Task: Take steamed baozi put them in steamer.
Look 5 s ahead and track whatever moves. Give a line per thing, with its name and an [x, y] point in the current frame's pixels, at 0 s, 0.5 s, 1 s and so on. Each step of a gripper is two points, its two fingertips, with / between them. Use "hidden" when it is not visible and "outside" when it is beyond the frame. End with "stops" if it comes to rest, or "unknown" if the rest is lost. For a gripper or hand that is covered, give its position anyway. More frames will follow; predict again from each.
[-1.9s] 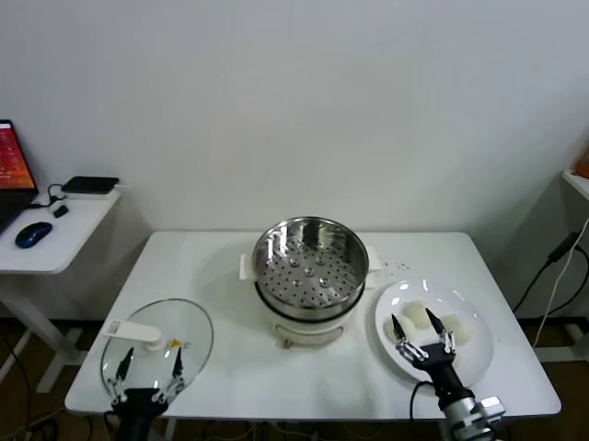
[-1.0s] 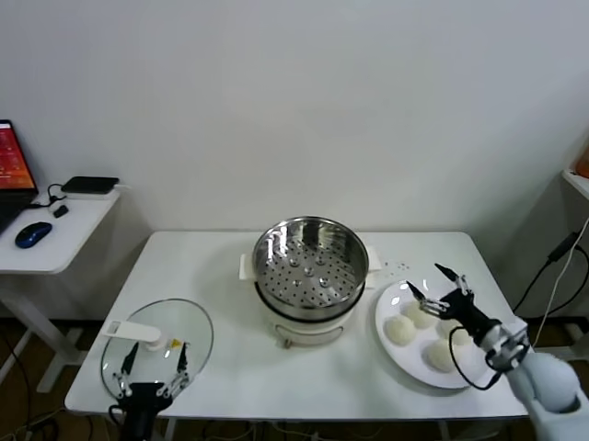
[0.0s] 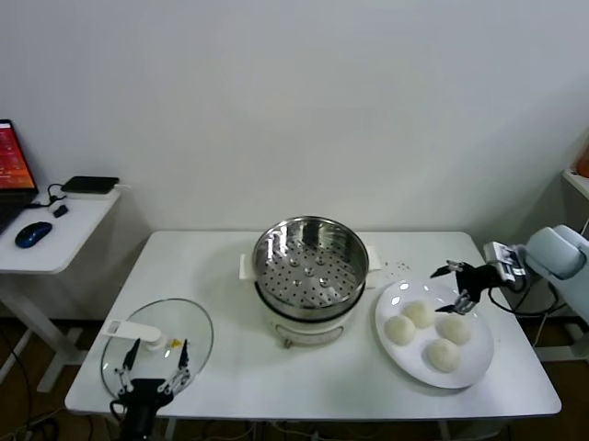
white steamed baozi: [419, 314] [419, 314] [419, 314] [419, 314] [418, 314] [418, 310] [418, 283] [397, 232] [352, 224] [321, 226] [315, 238]
robot's right gripper: [428, 280]/[435, 313] [424, 286]/[435, 316] [416, 292]/[428, 321] [415, 298]/[429, 327] [415, 300]/[427, 326] [416, 295]/[428, 320] [408, 256]/[423, 280] [376, 201]/[401, 219] [321, 205]/[349, 215] [304, 228]/[332, 234] [304, 237]/[331, 241]

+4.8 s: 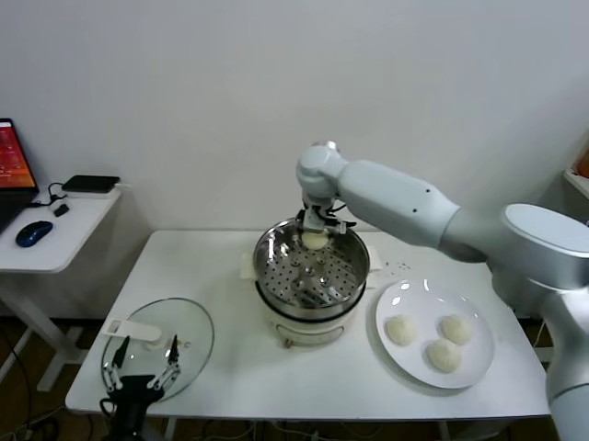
robot's right gripper: [303, 234]/[330, 239] [304, 240]/[331, 244] [302, 241]/[334, 246] [321, 219]/[354, 229] [379, 215]/[406, 239] [412, 260]/[431, 289] [406, 291]/[421, 320] [394, 306]/[408, 336] [396, 314]/[410, 344] [396, 318]/[407, 342] [398, 309]/[408, 332]

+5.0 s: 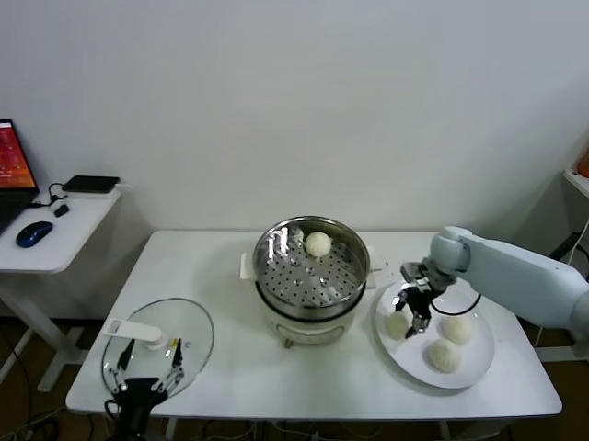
white steamed baozi: [399, 325] [381, 286] [363, 247] [331, 232] [294, 250] [286, 262] stops
robot's right gripper: [398, 309]/[408, 332] [408, 268]/[417, 292] [374, 220]/[382, 244] [312, 222]/[320, 246] [286, 245]/[294, 268] [282, 252]/[290, 274] [281, 250]/[289, 277] [292, 241]/[303, 269] [346, 223]/[362, 252] [407, 261]/[427, 293] [434, 312]/[457, 346]

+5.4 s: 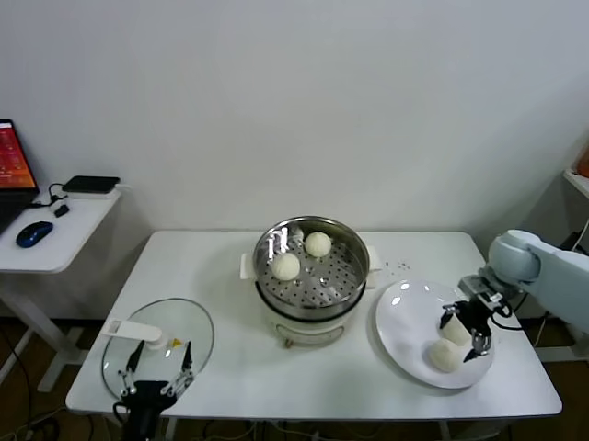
white steamed baozi: [444, 355] [444, 355] [444, 355] [444, 355] [437, 333] [429, 306] [421, 279] [377, 231] [338, 251] [306, 271] [302, 289]
robot's right gripper: [441, 330]/[465, 363] [438, 335]/[460, 367] [431, 337]/[453, 369] [432, 340]/[452, 368] [433, 342]/[451, 367] [428, 328]/[447, 352] [401, 263]/[428, 280] [355, 230]/[385, 236] [307, 249]/[335, 251] [293, 276]/[321, 276] [288, 293]/[316, 294]

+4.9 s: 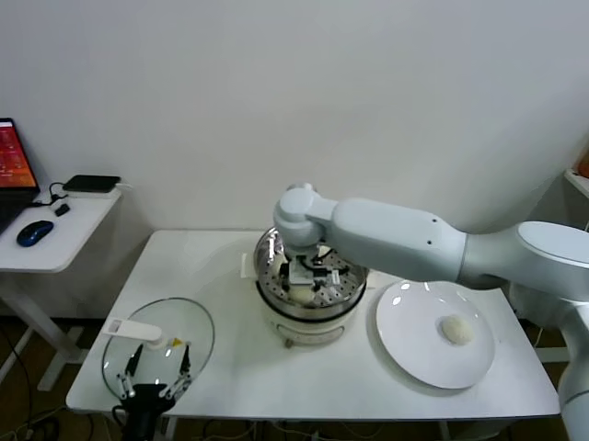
white steamed baozi: [456, 329] [456, 329] [456, 329] [456, 329] [456, 329] [456, 329] [456, 329] [456, 329] [456, 329] [455, 324] [443, 296]
robot's left gripper: [140, 337]/[186, 337] [141, 337]/[187, 338] [144, 337]/[189, 338] [149, 334]/[194, 336] [155, 332]/[200, 334] stops
robot's right gripper: [288, 291]/[317, 292] [284, 295]/[320, 297] [295, 271]/[332, 277] [347, 237]/[380, 257] [422, 250]/[443, 281] [452, 290]/[469, 322] [459, 308]/[473, 340] [454, 311]/[467, 342] [454, 314]/[467, 345] [454, 315]/[464, 341] [442, 287]/[450, 312]

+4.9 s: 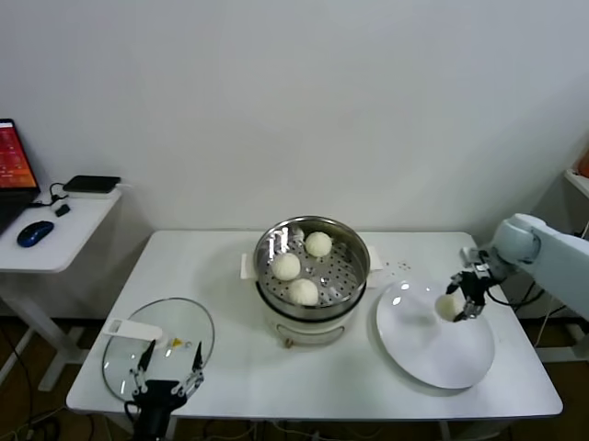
white steamed baozi: [449, 307] [420, 251] [393, 255] [366, 259] [344, 264] [344, 268] [343, 273] stops
robot's left gripper: [153, 332]/[198, 334] [155, 332]/[200, 334] [148, 327]/[194, 327] [145, 326]/[192, 325] [146, 327]/[192, 327] [146, 329]/[192, 328] [145, 329]/[191, 328] [147, 326]/[193, 325] [153, 318]/[199, 318] stops
robot's right gripper: [447, 296]/[455, 322] [419, 242]/[425, 266] [365, 219]/[372, 243] [344, 238]/[350, 261] [344, 254]/[351, 277] [343, 255]/[351, 283] [339, 250]/[348, 278] [343, 225]/[350, 254] [355, 194]/[353, 225] [373, 183]/[359, 213] [403, 200]/[376, 222]

